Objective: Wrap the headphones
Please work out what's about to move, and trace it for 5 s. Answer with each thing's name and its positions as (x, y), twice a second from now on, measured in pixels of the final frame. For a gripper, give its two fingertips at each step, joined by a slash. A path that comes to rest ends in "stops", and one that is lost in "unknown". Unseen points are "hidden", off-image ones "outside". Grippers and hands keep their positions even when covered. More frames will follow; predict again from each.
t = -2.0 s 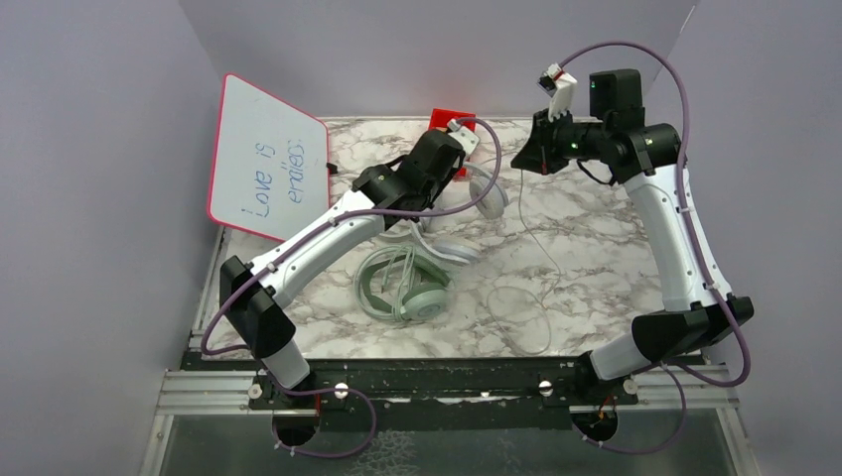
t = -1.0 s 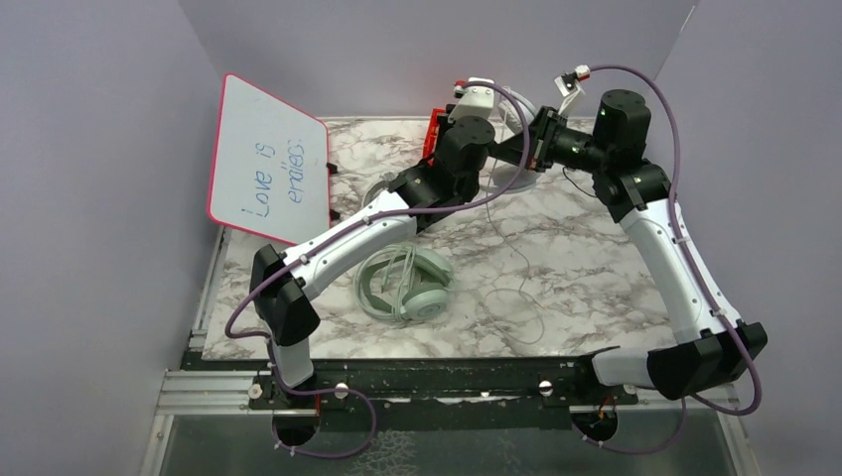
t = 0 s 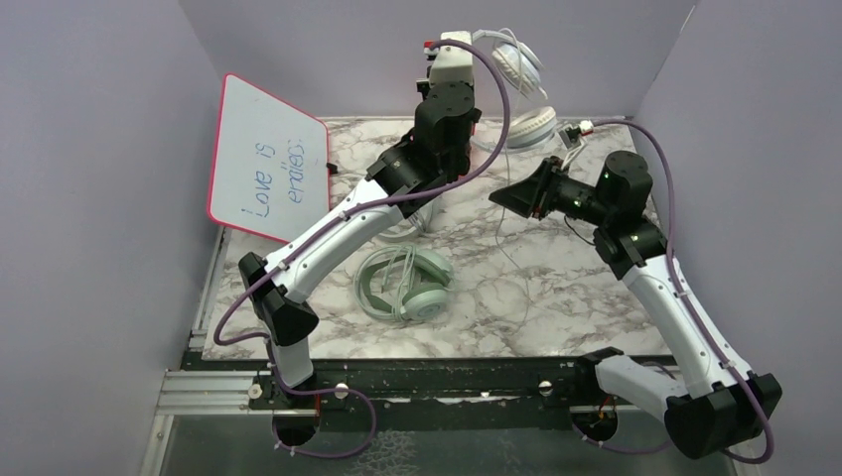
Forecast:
white headphones: (510, 93) (513, 94) (515, 90) (516, 92) (507, 101) (494, 132) (473, 227) (456, 242) (458, 230) (465, 214) (476, 188)
robot's left gripper: (451, 81)/(452, 81) (453, 85)/(455, 85) (455, 77)/(456, 77) (455, 79)/(457, 79) (457, 77)/(459, 77) (453, 106)/(455, 106) (456, 189)/(457, 190) (442, 198)/(443, 199) (433, 188)/(434, 189) (430, 165)/(432, 166) (436, 150)/(438, 150)
robot's right gripper: (492, 194)/(496, 192) (481, 221)/(489, 214) (480, 240)/(486, 227) (474, 260)/(478, 249) (473, 262)/(475, 257) (487, 228)/(488, 227) (500, 199)/(501, 199) (515, 194)/(515, 193) (508, 200)/(509, 200) (500, 202)/(501, 202) (492, 192)/(492, 192)

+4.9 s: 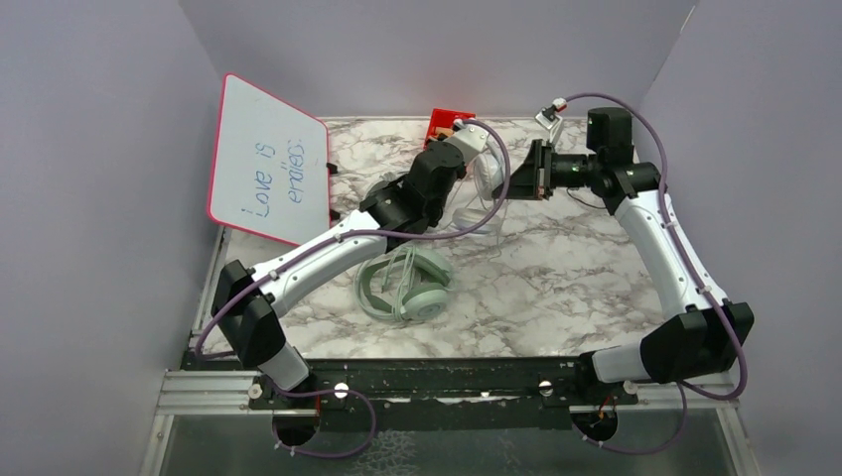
white headphones: (474, 195) (487, 163) (497, 146) (505, 134) (510, 123) (513, 117) (513, 111) (505, 102) (506, 100) (510, 108) (511, 113)
robot's left gripper: (435, 153)/(436, 154) (441, 136)/(443, 137) (451, 122)/(453, 123) (457, 117)/(459, 117) (458, 112)/(460, 112) (461, 105)/(462, 105) (459, 103)/(461, 103) (443, 93)/(445, 93) (448, 93)/(450, 93) (461, 105)/(463, 105) (463, 97)/(464, 98)
robot's right gripper: (492, 194)/(493, 194) (493, 187)/(493, 188) (492, 191)/(493, 192) (495, 195)/(497, 195) (496, 199)/(499, 199) (495, 209)/(500, 209) (498, 209)/(509, 204) (510, 205)/(532, 207) (525, 194)/(543, 221) (504, 246)/(513, 279) (495, 240)/(501, 275)

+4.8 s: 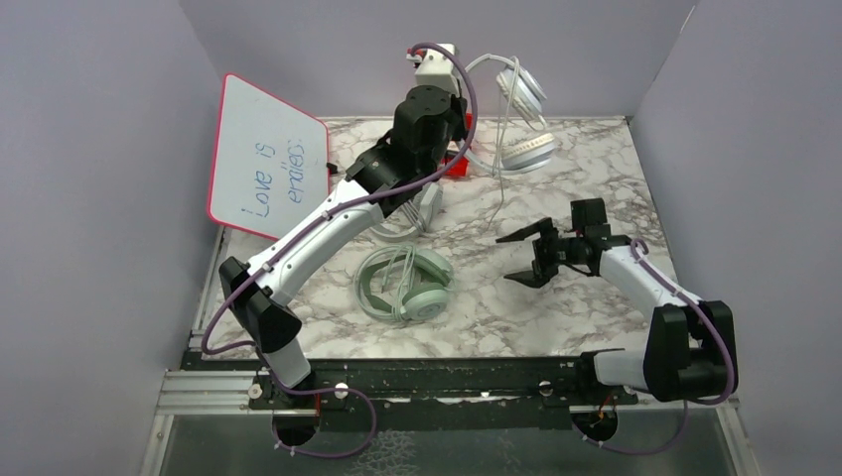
white headphones: (512, 114) (511, 114) (507, 147) (496, 212) (480, 247) (489, 239) (501, 235) (505, 229) (506, 227) stops
robot's left gripper: (462, 101)/(464, 101) (467, 102)/(469, 102) (475, 109)/(476, 110) (481, 186)/(482, 186) (465, 218)/(466, 219) (459, 219)/(460, 219) (477, 215)/(478, 216) (478, 210)/(479, 211) (478, 209)/(479, 210) (481, 209)/(482, 209) (473, 210)/(474, 210)
robot's right gripper: (498, 241)/(504, 275) (485, 245)/(489, 269) (479, 245)/(480, 250) (504, 193)/(505, 195) (519, 148)/(520, 149) (514, 151)/(515, 151) (509, 160)/(510, 160) (502, 175)/(503, 176) (501, 174)/(504, 175) (501, 168)/(505, 171) (505, 158)/(510, 162)

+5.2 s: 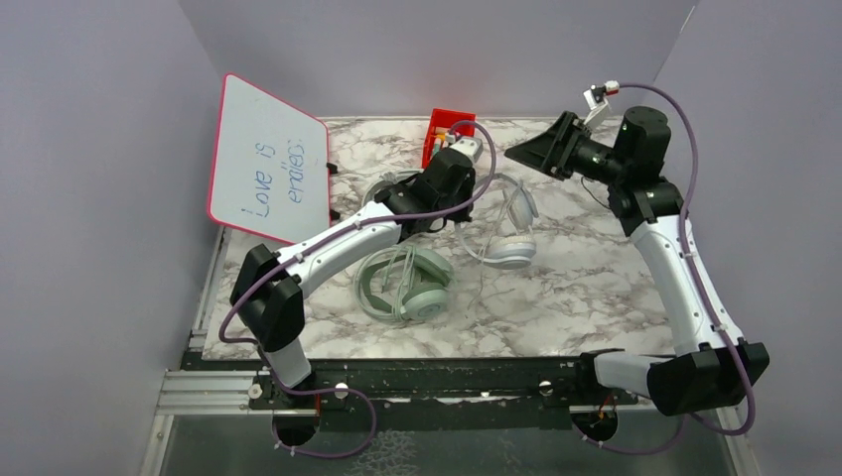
white headphones: (500, 222) (498, 220) (496, 218) (495, 217) (494, 218) (493, 231) (490, 243) (488, 241) (491, 237) stops
robot's left gripper: (471, 207)/(472, 207) (465, 197)/(466, 197) (466, 201)/(468, 201) (467, 200)/(468, 200) (467, 203)/(469, 203) (473, 211)/(475, 212) (469, 223)/(470, 224) (465, 220)/(466, 221) (470, 214)/(471, 215) (473, 206)/(474, 206) (468, 202)/(469, 203)
robot's right gripper: (508, 151)/(520, 157) (531, 223)/(549, 246) (503, 275)/(519, 297) (501, 291)/(510, 306) (501, 296)/(502, 298) (508, 234)/(508, 235) (520, 162)/(521, 162) (522, 155)/(522, 155) (517, 169)/(518, 168) (508, 191)/(509, 190) (507, 190)/(509, 189)

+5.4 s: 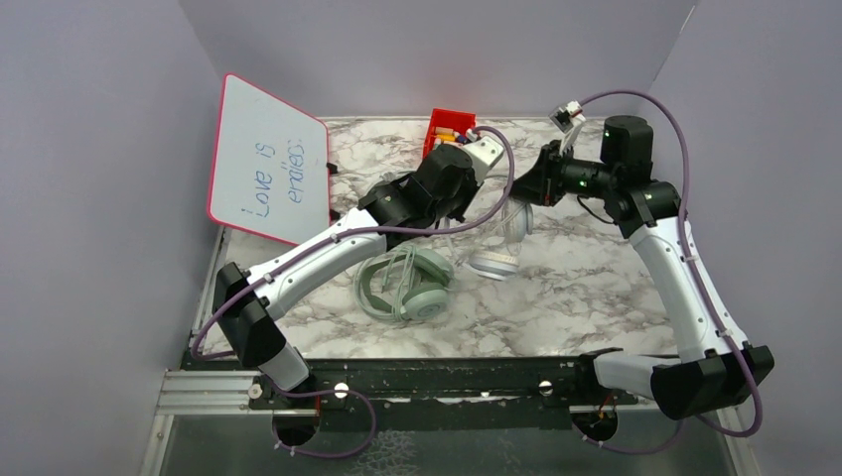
white headphones: (492, 230) (493, 230) (493, 230) (493, 230) (492, 230) (493, 231) (488, 233) (495, 238) (501, 243) (507, 241) (512, 228)
robot's left gripper: (469, 194)/(470, 195) (469, 194)/(470, 195) (469, 194)/(470, 195) (466, 195)/(468, 196) (473, 200)/(474, 200) (472, 200)/(473, 201) (468, 203)/(469, 203) (464, 204)/(465, 204) (499, 244)/(500, 244) (518, 257)/(519, 257) (531, 253)/(531, 253)
robot's right gripper: (506, 188)/(509, 186) (507, 187)/(512, 184) (513, 188)/(514, 187) (515, 190)/(518, 188) (514, 179)/(520, 175) (521, 176)/(522, 175) (534, 170)/(535, 169) (539, 171)/(540, 171) (536, 184)/(537, 184) (527, 177)/(528, 177) (520, 174)/(522, 174)

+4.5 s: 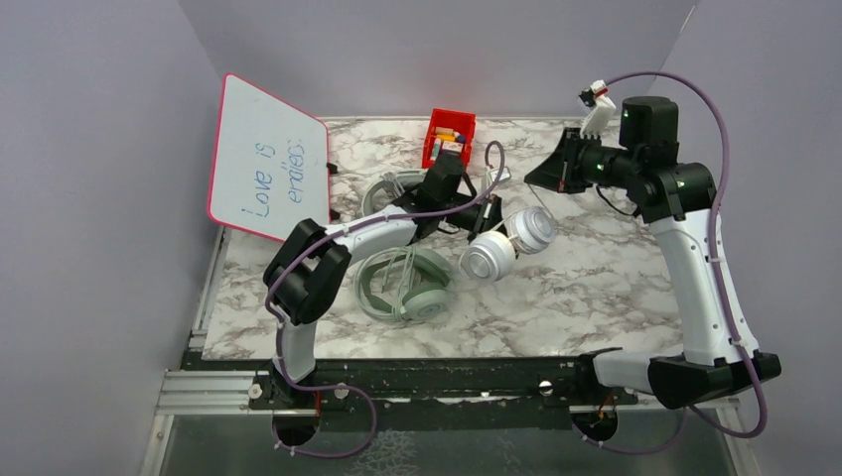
white headphones: (507, 241) (512, 228) (508, 213) (497, 197) (494, 189) (493, 186) (498, 187) (504, 181) (509, 168) (518, 151) (524, 135)
robot's left gripper: (518, 257)/(518, 257) (531, 254)/(531, 253) (533, 239)/(532, 239) (526, 222)/(526, 222) (522, 213)/(522, 213) (522, 209)/(522, 209) (526, 209)/(526, 208) (507, 207)/(506, 199) (472, 191)/(474, 181) (465, 191)/(475, 188) (465, 191)/(487, 197)
robot's right gripper: (528, 177)/(528, 177) (520, 174)/(522, 174) (508, 135)/(520, 138) (569, 103)/(594, 118) (551, 188)/(569, 194) (529, 192)/(537, 189) (515, 177)/(515, 177) (526, 169)/(528, 169) (536, 168)/(538, 168) (548, 155)/(550, 155) (559, 118)/(561, 117)

